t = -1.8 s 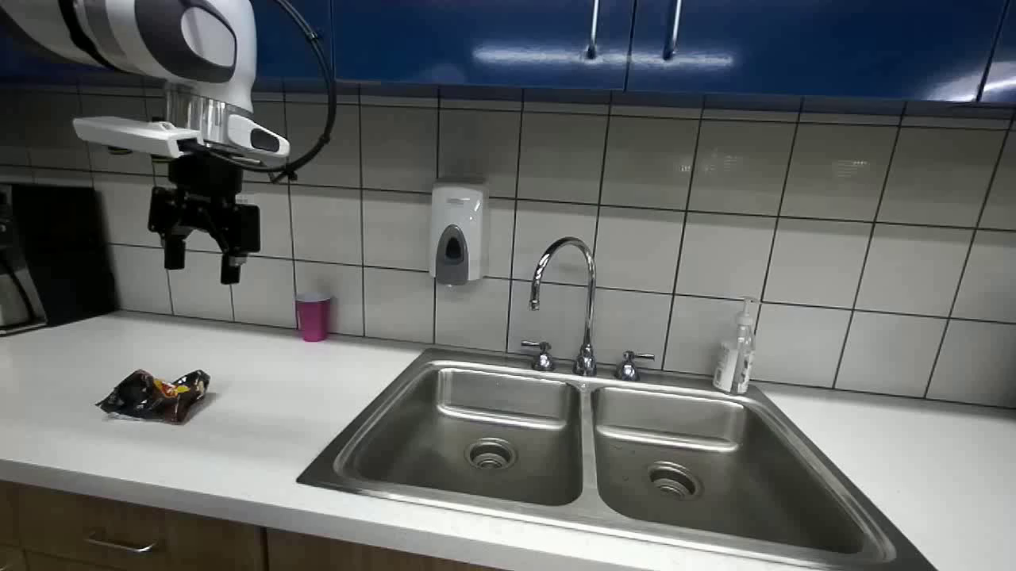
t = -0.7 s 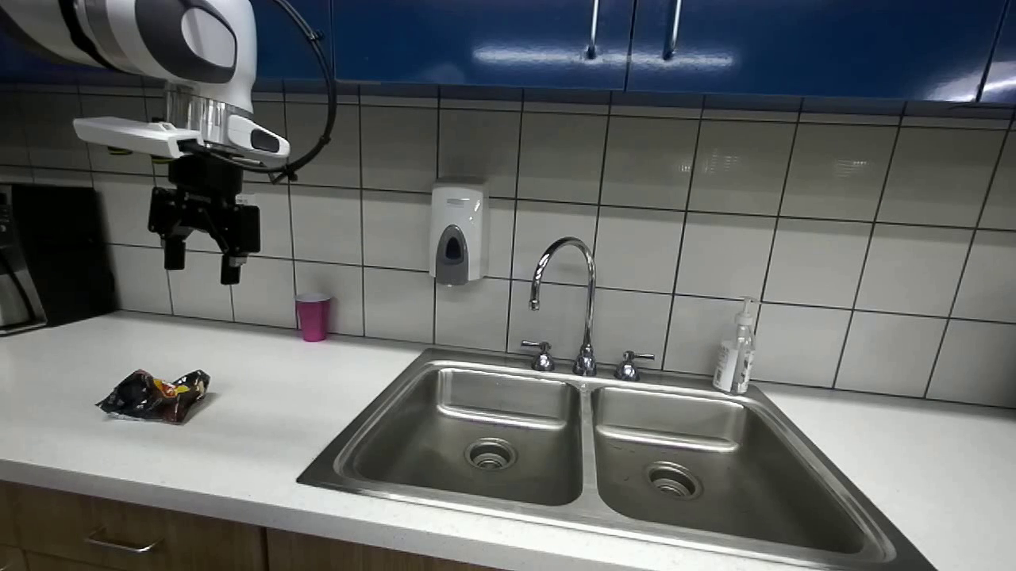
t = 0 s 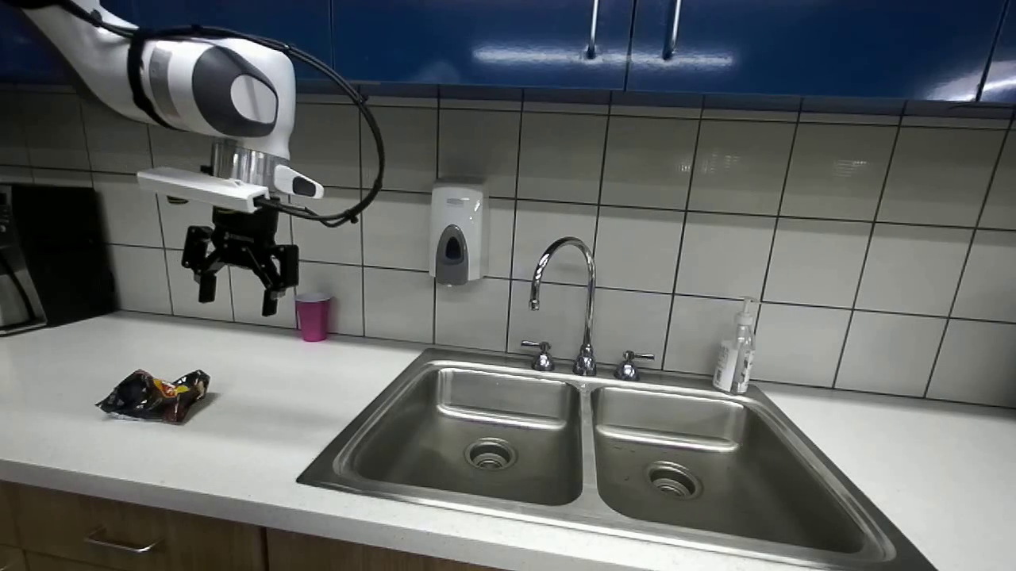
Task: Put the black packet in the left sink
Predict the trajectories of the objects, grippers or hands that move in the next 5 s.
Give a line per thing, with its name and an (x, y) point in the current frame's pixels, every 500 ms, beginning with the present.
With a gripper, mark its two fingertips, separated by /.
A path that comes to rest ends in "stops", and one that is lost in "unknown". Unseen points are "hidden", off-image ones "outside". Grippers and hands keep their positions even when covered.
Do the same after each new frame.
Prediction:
gripper: (269, 314)/(209, 303) (277, 331)/(215, 322) (262, 327)/(202, 320) (235, 333)/(177, 329) (222, 349)/(170, 349) (207, 366)/(159, 370) (183, 374)/(136, 383) (175, 385)/(128, 396) (179, 383)/(133, 394) (182, 372)/(137, 384) (186, 373)/(141, 384)

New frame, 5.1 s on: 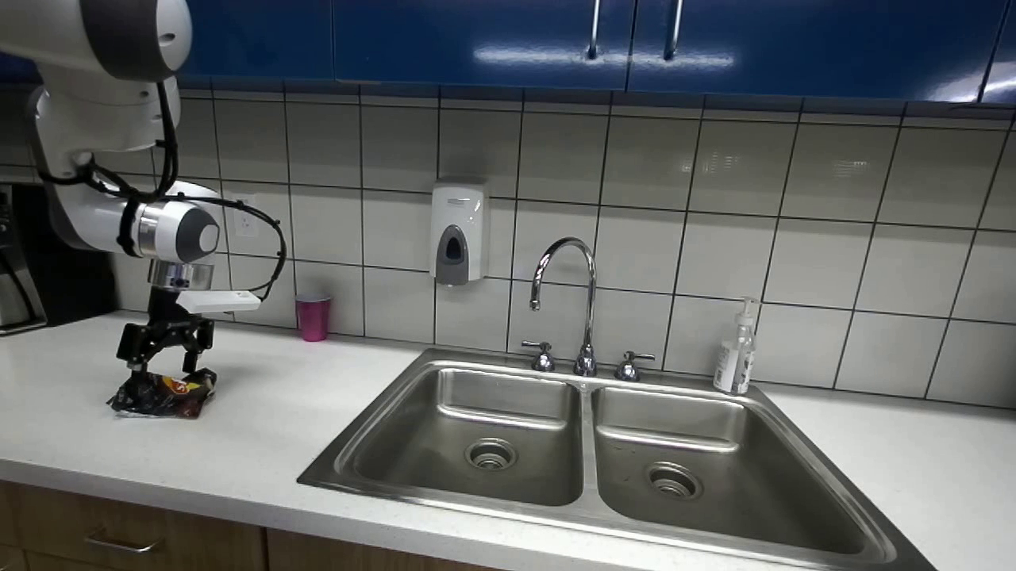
black snack packet: (162, 395) (162, 395) (163, 394) (169, 391) (203, 360) (253, 348) (307, 374) (369, 397) (424, 417) (447, 437) (451, 453)
gripper: (186, 373)/(142, 384) (182, 379)/(149, 388) (170, 385)/(164, 387) (173, 382)/(173, 382) (207, 349)/(206, 349) (258, 336)/(257, 336) (310, 360)/(309, 360) (368, 389)/(367, 389) (429, 409)/(428, 409) (449, 431)/(449, 430) (448, 448)/(448, 448)

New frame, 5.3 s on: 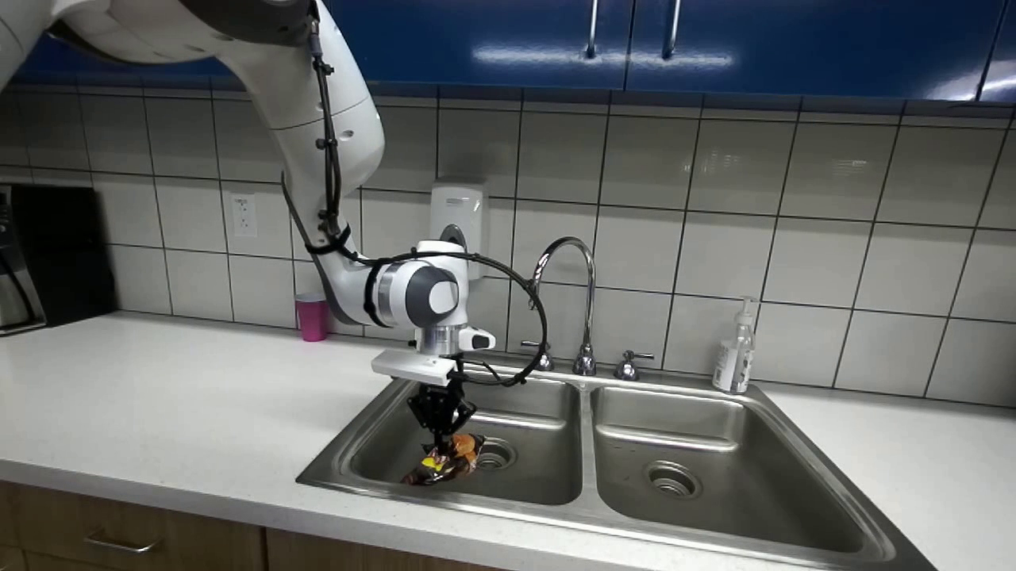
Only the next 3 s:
black snack packet: (446, 460) (454, 479) (458, 488) stops
gripper: (442, 455)/(442, 455) (445, 478)/(445, 478) (447, 492)/(447, 492) (456, 485)/(444, 482) (466, 425)/(430, 417) (430, 372)/(387, 365) (358, 367)/(312, 359)

